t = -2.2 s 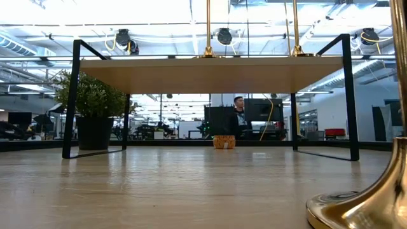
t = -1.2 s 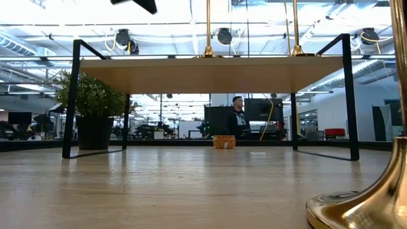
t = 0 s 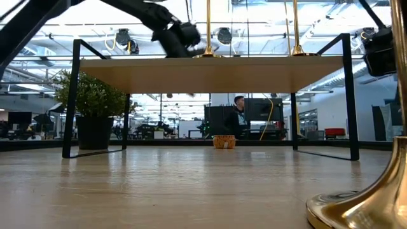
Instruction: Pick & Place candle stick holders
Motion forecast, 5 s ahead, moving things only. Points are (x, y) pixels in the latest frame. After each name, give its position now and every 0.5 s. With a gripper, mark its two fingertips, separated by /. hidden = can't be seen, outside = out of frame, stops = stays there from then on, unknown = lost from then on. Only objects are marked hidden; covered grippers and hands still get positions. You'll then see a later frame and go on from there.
robot's left gripper: (196, 96)/(207, 87) (218, 105)/(232, 94) (221, 113)/(237, 106) (213, 124)/(233, 121) (218, 127)/(238, 123) (217, 131)/(238, 129) (217, 130)/(236, 129) (217, 131)/(238, 128) (216, 131)/(240, 126) stops
robot's right gripper: (398, 93)/outside (400, 89)/outside (397, 90)/(403, 116) (396, 90)/(402, 116) (385, 92)/(391, 116) (384, 91)/(391, 115) (384, 91)/(391, 115) (384, 93)/(390, 114) (384, 95)/(389, 113) (374, 96)/(382, 116) (373, 96)/(380, 117)

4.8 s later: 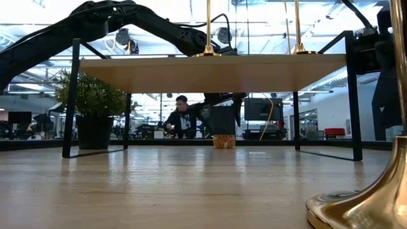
wooden shelf with black metal legs: (213, 91) (213, 91) (213, 91) (209, 91) (206, 91) (202, 91) stops
robot's left gripper: (215, 131)/(240, 124) (214, 132)/(239, 125) (214, 132)/(240, 125) (223, 97)/(245, 87) (207, 56)/(227, 44) (192, 38)/(208, 23) (170, 9)/outside (162, 6)/outside (161, 12)/outside (155, 16)/(170, 3) (154, 17)/(170, 5)
robot's right gripper: (373, 96)/(380, 117) (373, 96)/(380, 117) (373, 96)/(380, 117) (369, 84)/(373, 108) outside/(341, 31) outside outside outside (264, 22)/(264, 22) (247, 71)/(247, 71) (238, 84)/(238, 84)

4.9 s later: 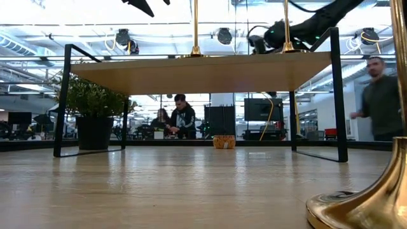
robot's left gripper: (155, 17)/(170, 5) (154, 18)/(169, 5) (155, 23)/(172, 12) (157, 24)/(174, 13) (158, 22)/(175, 11) (159, 22)/(176, 9) (161, 20)/(178, 8) stops
robot's right gripper: (237, 79)/(237, 79) (236, 100)/(236, 100) (235, 111)/(235, 111) (234, 123)/(234, 123) (231, 123)/(231, 123) (231, 123)/(231, 123) (231, 124)/(231, 124) (223, 125)/(223, 125) (231, 130)/(231, 130) (232, 130)/(232, 130) (232, 136)/(232, 136)

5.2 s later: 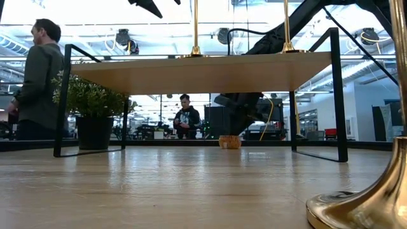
orange patterned candle holder: (230, 142) (233, 142) (233, 142) (233, 142) (233, 142) (233, 142) (234, 142) (240, 142) (252, 142) (261, 142) (263, 142)
robot's right gripper: (233, 137)/(233, 137) (240, 130)/(240, 130) (234, 124)/(234, 124) (224, 122)/(224, 122) (219, 126)/(219, 126) (224, 131)/(224, 131) (232, 135)/(232, 135) (246, 137)/(246, 137) (258, 136)/(258, 136) (270, 134)/(270, 134) (245, 118)/(245, 118)

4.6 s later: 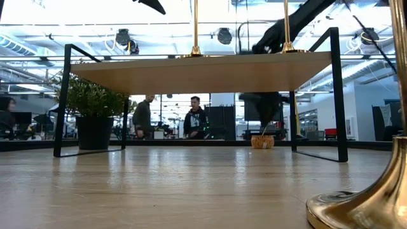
orange patterned candle holder: (263, 142) (263, 142) (263, 142) (270, 142) (279, 142) stops
robot's right gripper: (265, 127)/(265, 127) (246, 125)/(246, 125) (248, 134)/(248, 134) (258, 140)/(258, 140) (275, 141)/(275, 141) (261, 116)/(261, 116) (260, 70)/(260, 70) (280, 95)/(285, 96) (281, 116)/(300, 118) (278, 126)/(300, 128) (274, 126)/(298, 129)

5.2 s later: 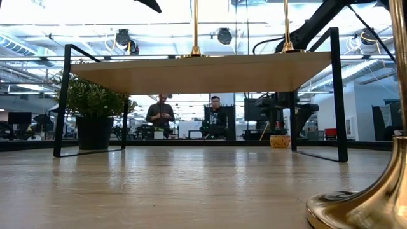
robot's left gripper: (162, 13)/outside (162, 14)/outside (149, 24)/(165, 12) (151, 23)/(167, 11) (151, 23)/(167, 11) (151, 23)/(167, 11) (151, 23)/(167, 11) (151, 23)/(167, 11) (151, 23)/(167, 11) (151, 23)/(167, 11) (152, 21)/(168, 8)
robot's right gripper: (276, 131)/(300, 133) (272, 132)/(295, 135) (271, 132)/(294, 135) (269, 132)/(291, 134) (273, 139)/(285, 141) (270, 139)/(284, 142) (280, 134)/(301, 136) (279, 133)/(304, 136) (275, 133)/(299, 136) stops

